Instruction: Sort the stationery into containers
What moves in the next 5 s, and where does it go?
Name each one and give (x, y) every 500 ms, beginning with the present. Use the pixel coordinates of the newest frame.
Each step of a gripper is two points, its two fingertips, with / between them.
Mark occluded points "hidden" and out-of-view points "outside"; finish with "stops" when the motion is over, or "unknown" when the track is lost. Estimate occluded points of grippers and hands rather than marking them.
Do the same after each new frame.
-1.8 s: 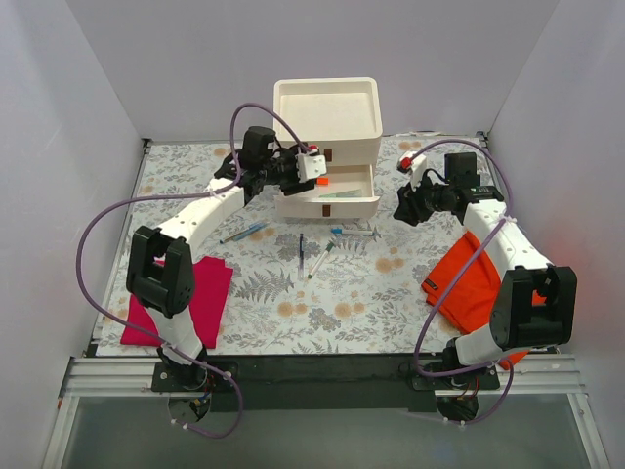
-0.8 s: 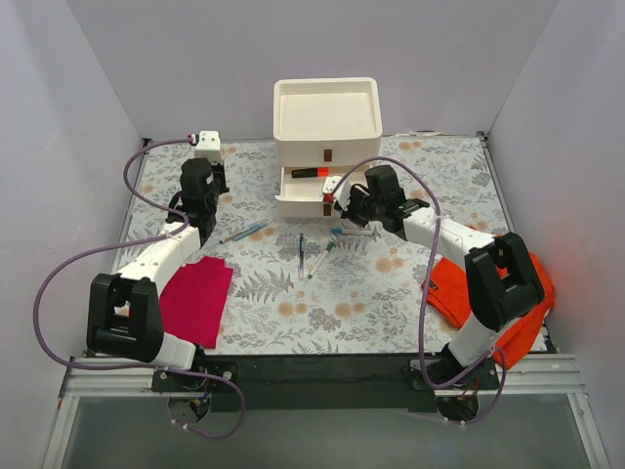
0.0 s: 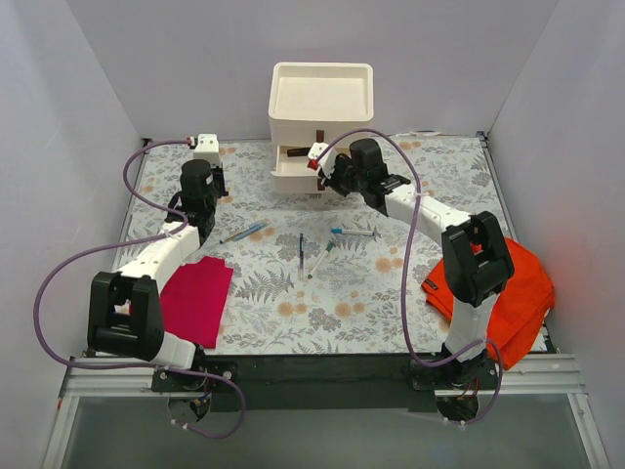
robot's left gripper: (214, 174)/(216, 174) (215, 174)/(217, 173) (215, 174)/(217, 174) (215, 175)/(217, 175) (249, 188)/(250, 188) (282, 184)/(283, 184) (290, 179)/(291, 178) (291, 175)/(292, 175) (263, 186)/(276, 183) (260, 202)/(274, 201) (260, 205)/(274, 204)
robot's right gripper: (326, 177)/(326, 177) (329, 165)/(329, 165) (331, 153)/(331, 153) (331, 159)/(341, 149) (335, 155)/(343, 152) (337, 161)/(345, 158) (339, 160)/(348, 156) (331, 164)/(341, 159) (322, 154)/(339, 149) (317, 141)/(331, 139) (318, 136)/(329, 135)

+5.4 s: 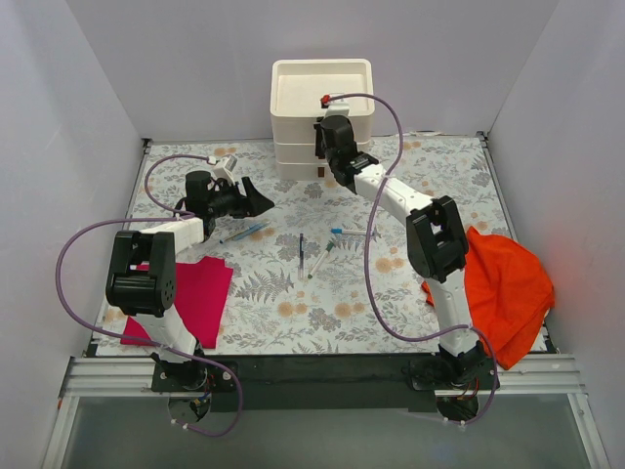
cream top drawer: (321, 131) (322, 136) (322, 143) (321, 147) stops
light blue pen: (250, 232) (250, 232) (250, 232) (250, 232) (250, 232) (250, 232) (250, 232) (254, 229) (257, 232) (253, 230) (280, 259)
robot's left gripper: (260, 205)/(274, 204) (259, 210)/(274, 209) (259, 210)/(273, 210) (250, 209)/(268, 211) (239, 204)/(262, 213) (228, 196)/(237, 207) (236, 227)/(244, 238) (245, 229)/(248, 233) (244, 230)/(253, 241) (241, 237)/(244, 243) (232, 234)/(236, 241)
robot's right gripper: (321, 138)/(325, 137) (327, 143)/(327, 143) (321, 157)/(321, 157) (321, 166)/(321, 166) (303, 179)/(323, 171) (347, 224)/(362, 205) (357, 233)/(372, 213) (359, 234)/(374, 215) (364, 238)/(379, 219) stops

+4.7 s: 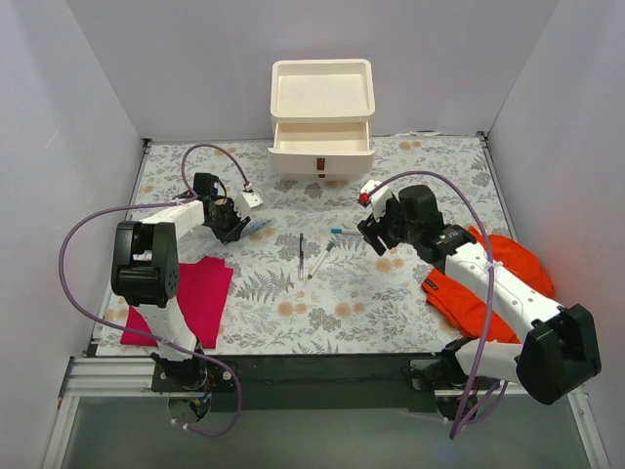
pen with pale blue cap: (248, 231) (245, 230) (243, 160) (263, 110) (300, 119) (310, 132) hidden hidden hidden hidden hidden
light blue pen: (252, 230) (300, 280) (306, 284) stops
robot's left gripper: (235, 234)/(238, 239) (234, 237)/(235, 239) (235, 172)/(237, 175) (254, 113)/(256, 116) (294, 124)/(295, 128) (302, 132)/(305, 141) (290, 116)/(300, 134) (203, 154)/(239, 162) (190, 195)/(224, 193) stops
robot's right gripper: (364, 238)/(380, 219) (363, 240)/(378, 221) (371, 226)/(387, 209) (374, 218)/(391, 202) (378, 216)/(396, 200) (381, 220)/(400, 205) (384, 223)/(402, 207) (374, 253)/(379, 237) (366, 236)/(369, 224) (367, 241)/(369, 230) (370, 238)/(370, 238)

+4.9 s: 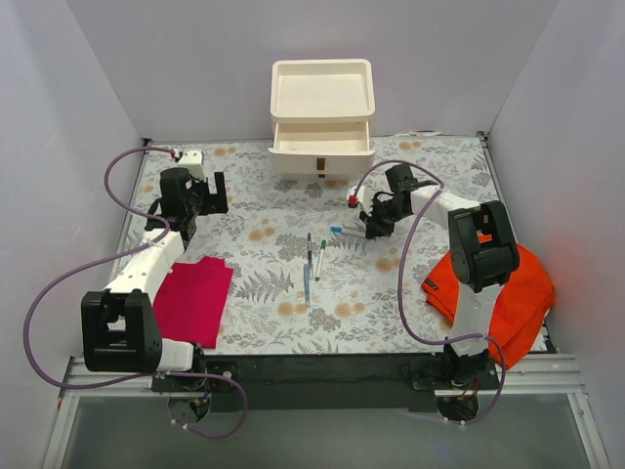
light blue pen: (307, 284) (307, 284) (307, 284) (307, 284) (307, 284) (307, 284) (307, 284) (291, 286) (267, 298) (244, 319) (237, 326)
white marker with blue cap: (352, 232) (341, 191) (331, 150) (327, 145) (326, 151) (326, 152) (326, 152) (326, 152) (326, 152) hidden hidden
white marker with green cap: (320, 261) (320, 261) (320, 261) (320, 261) (320, 261) (320, 261) (320, 261) (320, 261) (324, 261) (305, 226) (294, 209)
dark ballpoint pen: (310, 254) (310, 254) (310, 254) (310, 254) (310, 254) (310, 254) (310, 254) (303, 253) (295, 251) stops
robot's left gripper: (190, 196)/(224, 196) (193, 190)/(226, 189) (199, 188)/(230, 187) (197, 190)/(229, 188) (190, 195)/(222, 193) (182, 201)/(216, 200) (169, 208)/(204, 206) (171, 212)/(205, 209) (170, 213)/(204, 210) (185, 213)/(217, 212) (207, 217)/(232, 218)
robot's right gripper: (367, 235)/(367, 235) (371, 198)/(371, 198) (351, 148)/(351, 148) (341, 137)/(346, 124) (341, 190)/(342, 171) (339, 253)/(329, 241) (330, 264)/(319, 255) (325, 258)/(317, 253) (330, 256)/(330, 256) (327, 167)/(327, 167) (317, 174)/(319, 164)

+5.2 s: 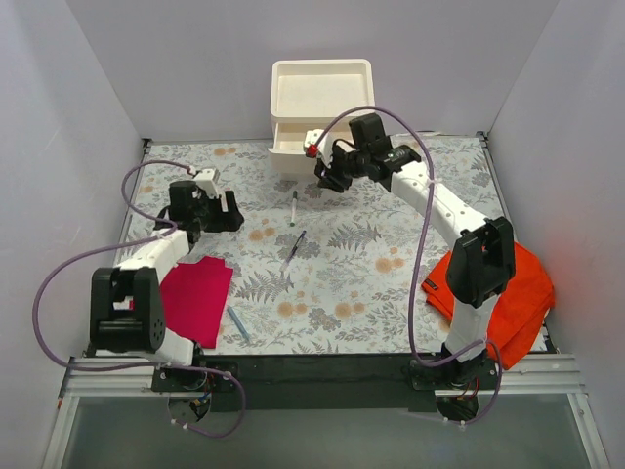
white marker with green cap: (294, 208) (294, 208) hidden hidden hidden (300, 189) (305, 154) (309, 133) (319, 143) (325, 143) (325, 143)
robot's left gripper: (222, 219)/(244, 219) (255, 215)/(274, 212) (278, 217)/(295, 215) (282, 219)/(287, 219) (280, 223)/(284, 224) (284, 209)/(287, 211) (280, 166)/(283, 169) (292, 129)/(295, 132) (284, 118)/(300, 135) (261, 132)/(283, 149) (271, 250)/(283, 260)
robot's right gripper: (318, 185)/(320, 174) (331, 206)/(338, 193) (344, 219)/(351, 205) (355, 216)/(363, 203) (361, 216)/(369, 203) (357, 204)/(365, 191) (360, 203)/(369, 190) (361, 207)/(370, 194) (364, 208)/(373, 195) stops

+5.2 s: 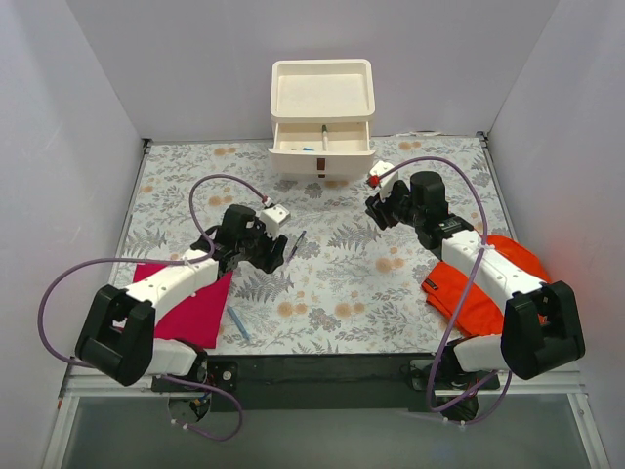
dark ballpoint pen: (294, 250) (294, 250) (297, 240) (310, 201) (320, 152) (326, 124) (333, 124) (342, 131) stops
robot's left gripper: (272, 252)/(284, 262) (280, 255)/(291, 263) (286, 257)/(289, 258) (299, 196)/(300, 200) (309, 153)/(311, 156) (309, 123)/(311, 126) (307, 119)/(314, 131) (277, 117)/(293, 139) (235, 264)/(230, 283) (244, 297)/(235, 311) (241, 315)/(232, 327)
robot's right gripper: (366, 210)/(377, 197) (369, 209)/(381, 197) (372, 209)/(384, 197) (376, 210)/(388, 198) (377, 210)/(389, 198) (381, 212)/(392, 200) (383, 210)/(395, 199) (385, 210)/(397, 199) (381, 219)/(392, 208) stops

